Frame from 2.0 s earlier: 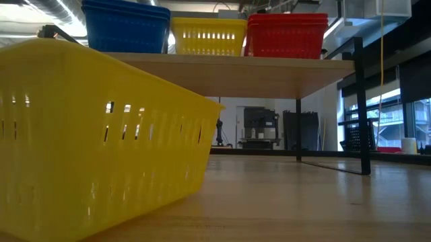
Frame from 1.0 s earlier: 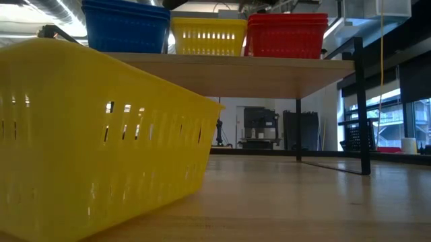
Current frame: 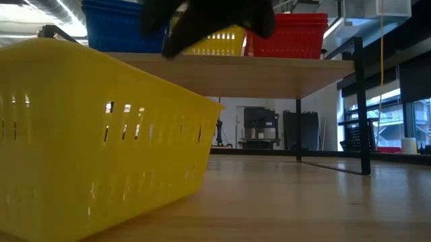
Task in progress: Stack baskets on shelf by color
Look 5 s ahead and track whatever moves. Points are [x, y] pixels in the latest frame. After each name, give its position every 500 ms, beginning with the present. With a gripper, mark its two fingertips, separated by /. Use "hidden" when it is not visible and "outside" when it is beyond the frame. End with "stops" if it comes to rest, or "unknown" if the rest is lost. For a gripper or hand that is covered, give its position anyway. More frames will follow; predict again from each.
yellow plastic basket: [94, 134] [94, 134] [94, 134] [93, 135] [86, 117] [79, 39] hidden hidden [209, 7] [207, 11] [205, 17]
right gripper: [145, 36]/[166, 57] [153, 89]/[178, 108] [158, 113]/[187, 127] [158, 134]/[189, 139] [152, 113]/[171, 116] [133, 35]/[148, 38] outside outside [238, 0]/[244, 2] [236, 12]/[242, 15] outside

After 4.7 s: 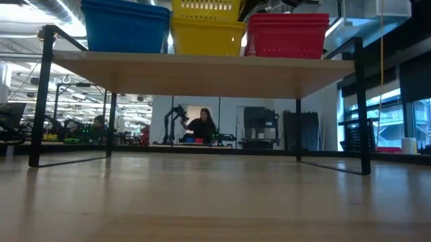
yellow plastic basket: [206, 12] [204, 21] [206, 30] stops
right gripper: [236, 17]/[241, 20] outside outside outside outside outside outside outside outside [380, 27]/[384, 39] [376, 40]/[380, 53]
left gripper: outside outside outside outside outside outside outside outside outside [46, 35]/[63, 32] [42, 48]/[61, 46]

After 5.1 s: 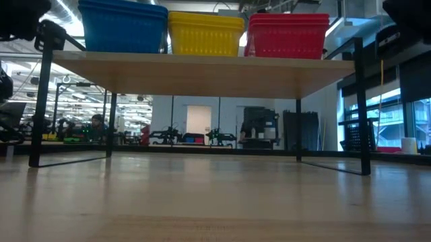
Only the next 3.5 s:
right gripper: [376, 43]/[380, 56] [373, 54]/[377, 67] stops
left gripper: [42, 51]/[61, 48] [40, 62]/[58, 65] stops

